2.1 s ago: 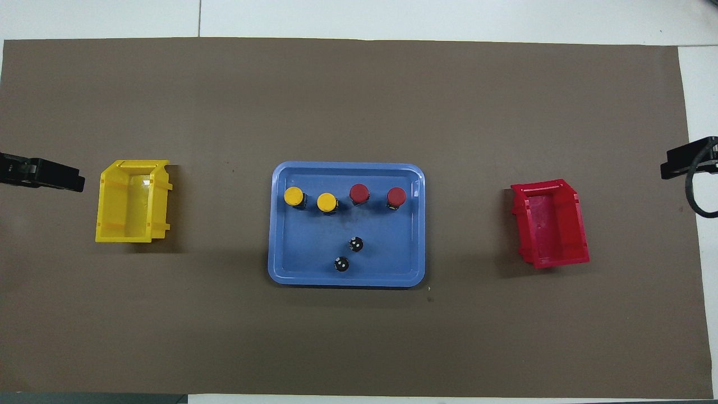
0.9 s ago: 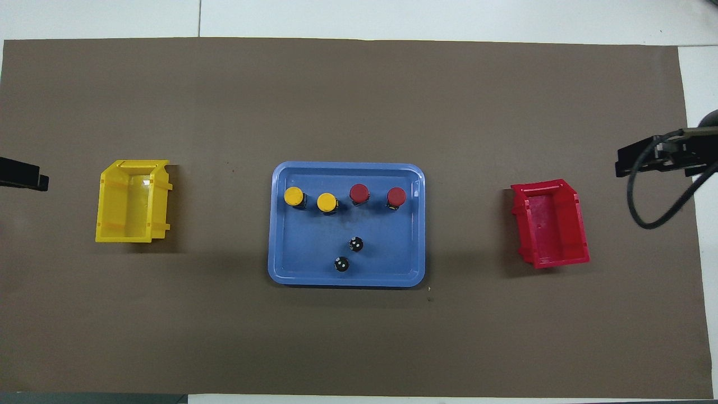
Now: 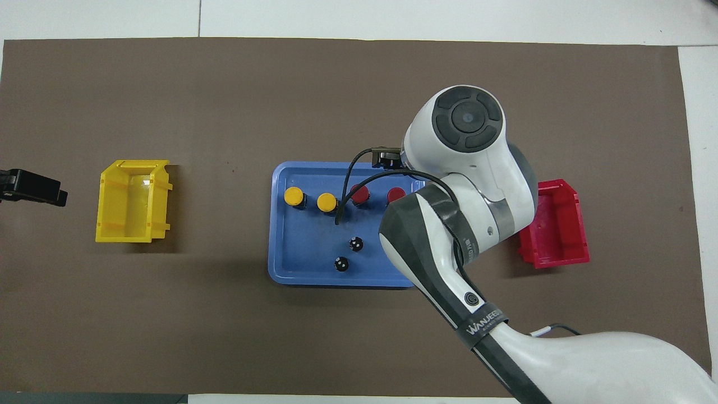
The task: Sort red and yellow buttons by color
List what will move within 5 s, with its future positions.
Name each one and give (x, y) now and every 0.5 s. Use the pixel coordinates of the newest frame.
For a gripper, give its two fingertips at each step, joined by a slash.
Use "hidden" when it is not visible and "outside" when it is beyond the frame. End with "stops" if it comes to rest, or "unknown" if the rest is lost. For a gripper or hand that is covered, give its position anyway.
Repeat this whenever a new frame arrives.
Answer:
red push button: (396, 198) hidden hidden hidden hidden hidden hidden hidden (550, 226) hidden (550, 226)
yellow push button: (295, 198) (295, 198) (295, 198) (295, 198) (295, 198) (295, 198) (295, 198) hidden (253, 190) (178, 186) (128, 196)
robot's left gripper: (58, 198)/outside (57, 198)/outside (57, 197)/outside (60, 196)/outside (218, 174)/(168, 173) (299, 184)/(266, 185) (304, 192)/(271, 192) (303, 192)/(283, 193) (281, 182)/(262, 184) (132, 164)/(111, 165) (112, 182)/(93, 183)
robot's right gripper: (434, 169)/(389, 165) (415, 193)/(378, 191) (408, 199)/(379, 197) (412, 190)/(393, 189) (561, 190)/(539, 191) (575, 221)/(556, 223) (561, 224)/(543, 227) (562, 226)/(537, 230) (586, 200)/(552, 206) (461, 169)/(418, 169) (375, 175)/(338, 174)

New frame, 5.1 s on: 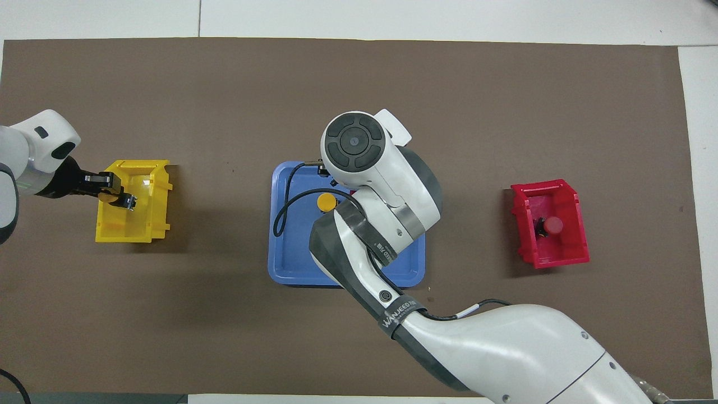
red push button: hidden hidden hidden hidden (473, 163) (556, 185) (552, 202) (546, 205) stops
yellow push button: (117, 199) (126, 213) (129, 217) (129, 217) hidden (129, 217) stops
yellow push button: (328, 203) (328, 203) (328, 203) (328, 203) (328, 203) hidden hidden hidden (288, 187) (214, 169) (107, 146)
robot's left gripper: (117, 190)/(98, 191) (132, 209)/(113, 209) (131, 204)/(98, 205) (168, 177)/(119, 178) (319, 193)/(276, 199) (345, 198)/(308, 204) (336, 193)/(307, 198) (331, 194)/(313, 197) (325, 187)/(307, 191) (181, 143)/(159, 145) (107, 133)/(85, 134)
robot's right gripper: (376, 175)/(339, 174) (377, 186)/(343, 185) (374, 190)/(347, 189) (371, 185)/(353, 184) (514, 155)/(493, 156) (566, 175)/(547, 178) (561, 192)/(542, 195) (554, 199)/(533, 202) (598, 186)/(552, 193) (692, 184)/(633, 189) outside/(671, 193)

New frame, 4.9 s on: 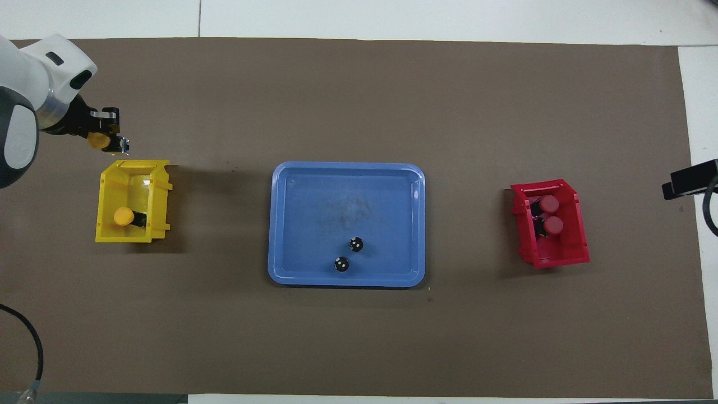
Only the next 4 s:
yellow push button: (107, 143) (110, 160) (121, 174) (129, 178) stops
robot's left gripper: (110, 131)/(88, 131) (113, 151)/(92, 152) (125, 165)/(105, 165) (133, 170)/(114, 170) (137, 168)/(109, 168) (130, 158)/(84, 157) (120, 161)/(64, 158) (83, 174)/(21, 169) (81, 170)/(19, 166)
robot's right gripper: outside/(666, 194) outside/(676, 183) stops

